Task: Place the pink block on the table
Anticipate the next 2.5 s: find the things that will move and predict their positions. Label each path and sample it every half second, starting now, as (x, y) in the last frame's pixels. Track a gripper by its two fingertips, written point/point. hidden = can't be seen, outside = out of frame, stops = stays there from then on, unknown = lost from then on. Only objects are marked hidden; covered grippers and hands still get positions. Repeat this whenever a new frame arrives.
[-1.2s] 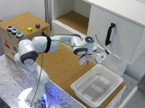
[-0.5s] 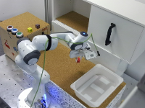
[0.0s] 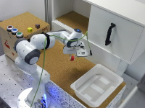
pink block: (72, 58) (68, 59) (66, 62) (66, 63) stops
gripper: (75, 56)/(72, 56) (70, 57)/(67, 56) (68, 60)/(66, 60) (69, 61)/(66, 59) (71, 61)/(65, 58) (71, 61)/(65, 58)

